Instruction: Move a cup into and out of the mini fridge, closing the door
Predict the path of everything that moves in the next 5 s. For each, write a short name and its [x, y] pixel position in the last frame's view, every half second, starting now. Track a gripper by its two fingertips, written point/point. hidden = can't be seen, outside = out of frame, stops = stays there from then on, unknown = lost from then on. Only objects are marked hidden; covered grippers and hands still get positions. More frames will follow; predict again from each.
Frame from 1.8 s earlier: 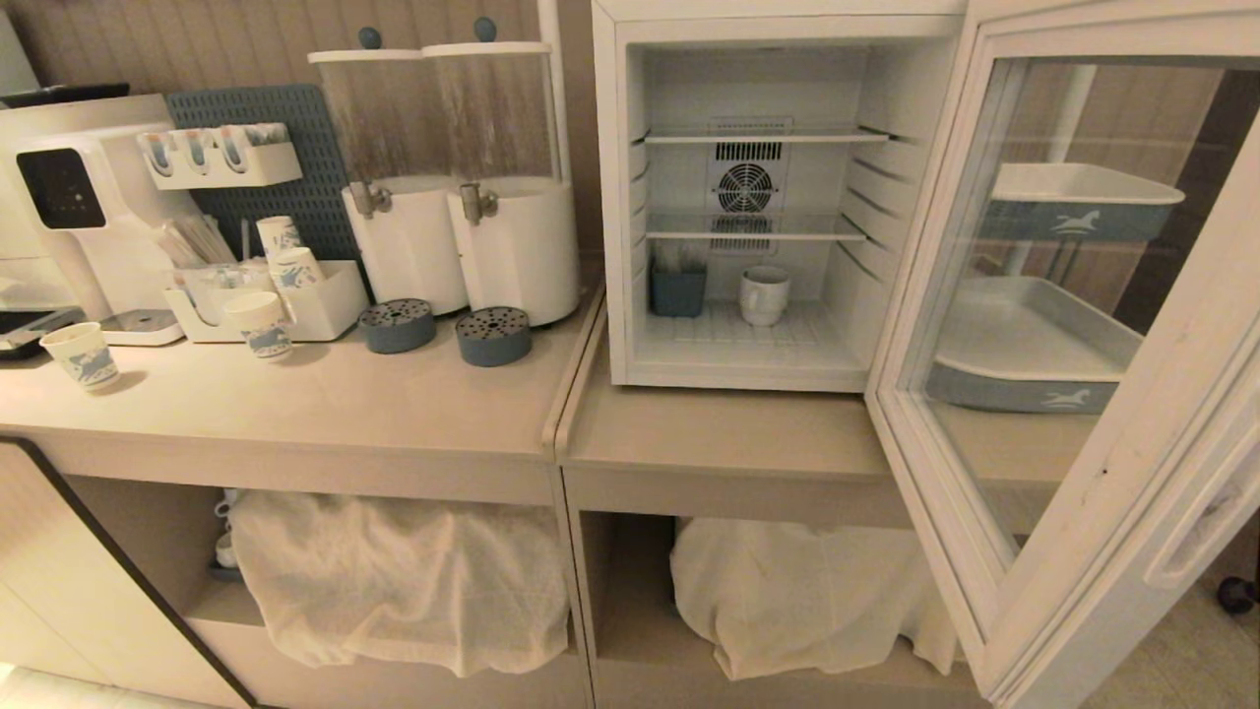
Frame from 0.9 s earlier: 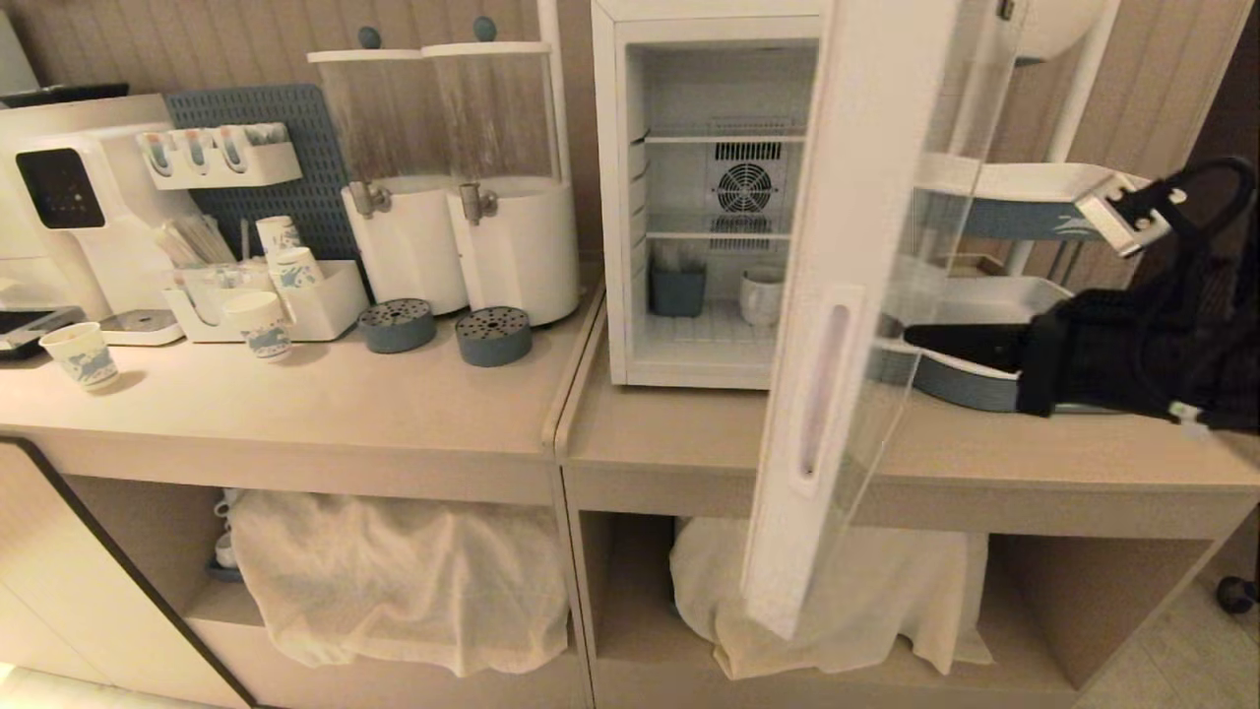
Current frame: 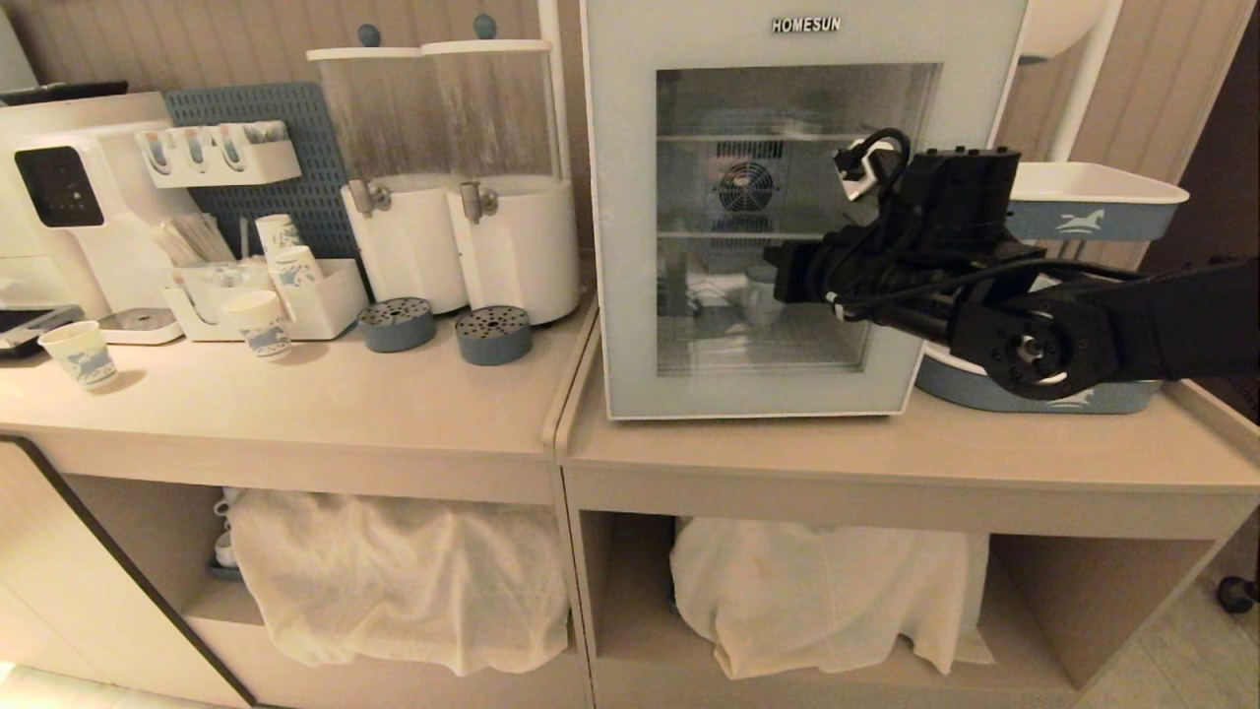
robot's right gripper: [762, 253]/[764, 253] [749, 262]/[751, 262] [773, 272]/[775, 272] [841, 275]/[843, 275] [1077, 232]/[1079, 233] outside outside outside outside outside outside

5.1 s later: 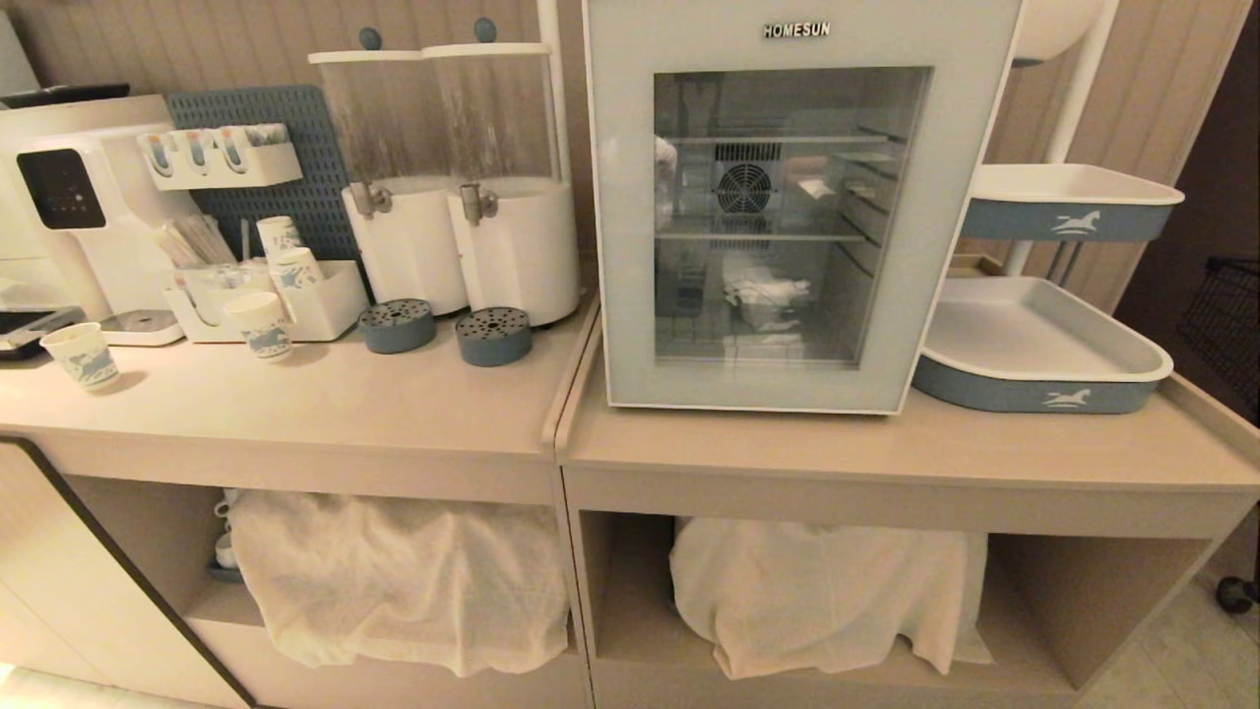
white mini fridge door with glass window: [784, 221] [784, 221] [784, 221] [784, 221] [784, 221] [788, 224] [810, 239] [831, 254] stops

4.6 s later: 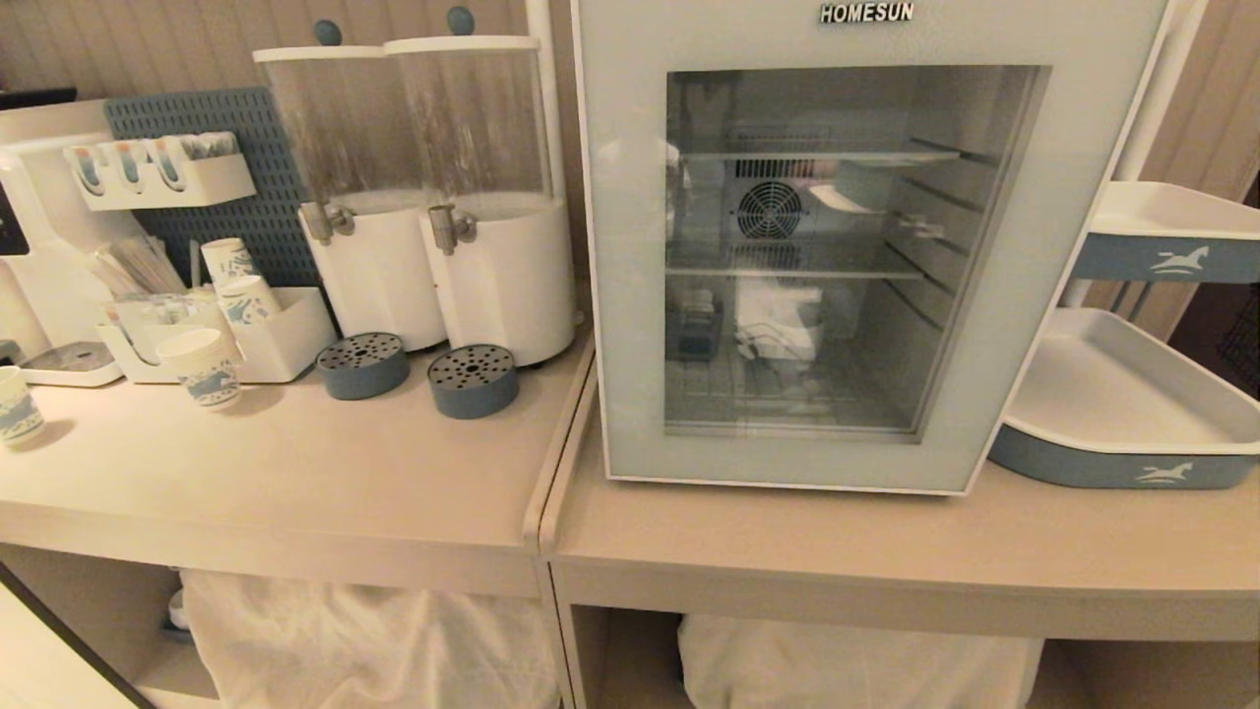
robot's left gripper: outside outside [70, 269]/[68, 268] [370, 207]/[370, 206] [464, 248]/[465, 249] [545, 288]/[551, 295] [567, 304]/[575, 317] [583, 310]/[592, 326] [600, 317]/[611, 334] [620, 328]/[639, 347] [623, 348]/[640, 370]

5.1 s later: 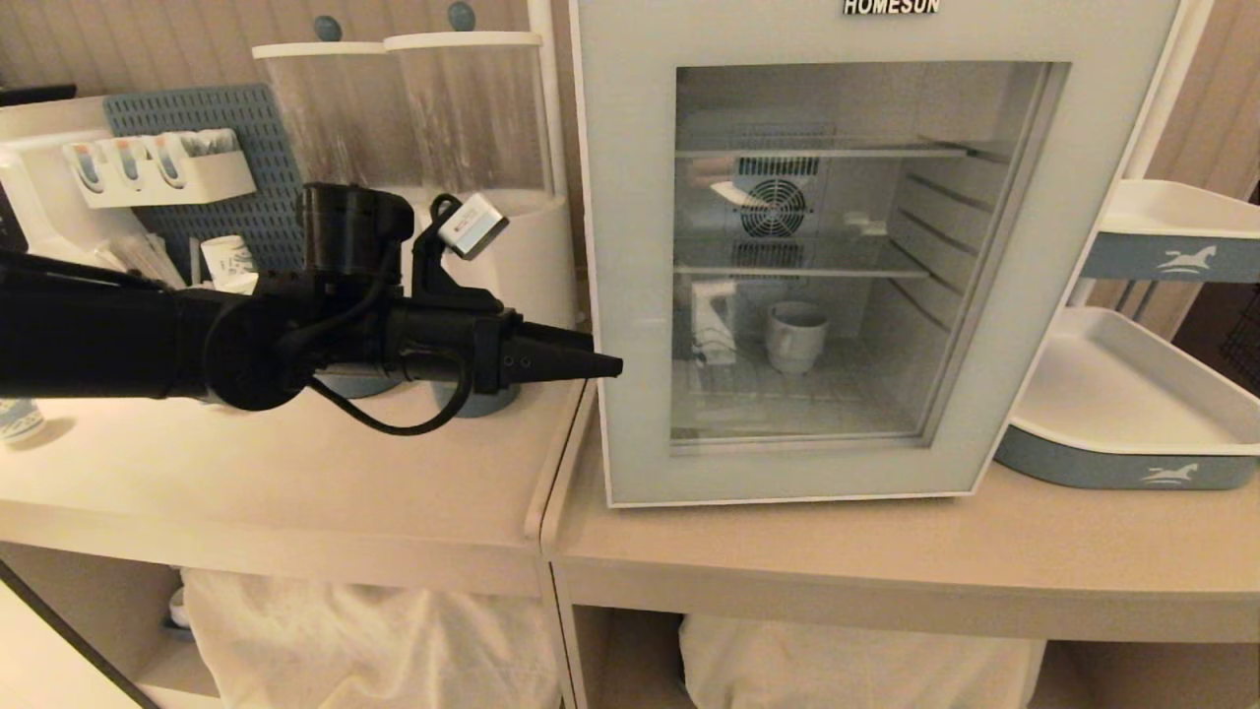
white mini fridge door with glass window: [843, 260] [872, 275] [1021, 329] [1155, 351] [1181, 345] stops
robot's left gripper: [621, 352]/[638, 377] [648, 371]/[667, 418] [791, 449]/[898, 614] [830, 621]/outside [626, 569]/outside [287, 510]/outside [54, 618]/outside outside outside outside outside

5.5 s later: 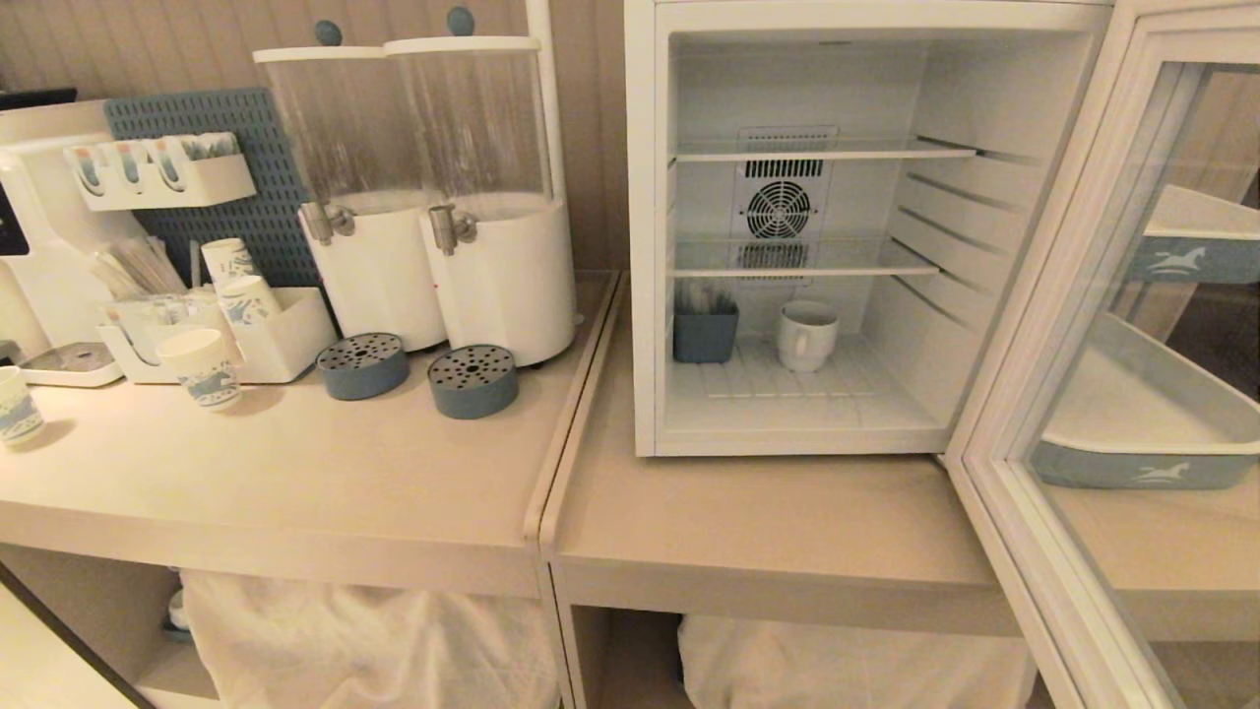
white mini fridge door with glass window: [1185, 345] [1185, 345] [1134, 310] [1053, 271] [1050, 268] [1103, 266] [1169, 266] [1218, 266] [1238, 269] [1249, 321] [1245, 394]

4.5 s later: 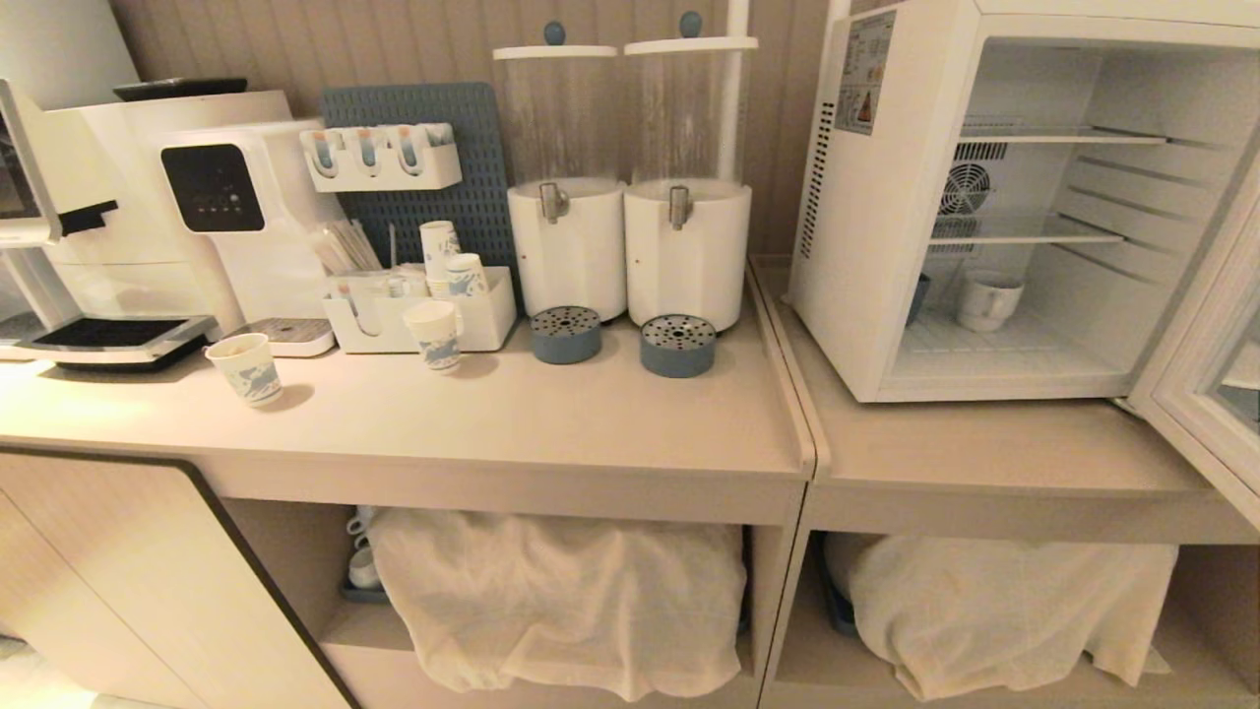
white mini fridge door with glass window: [1250, 325] [1245, 399] stops
robot's right gripper: outside outside outside outside outside outside outside [1103, 343]/[1106, 343] [1052, 338]/[1054, 338] [1024, 324]/[1026, 324] [1005, 340]/[1020, 342]

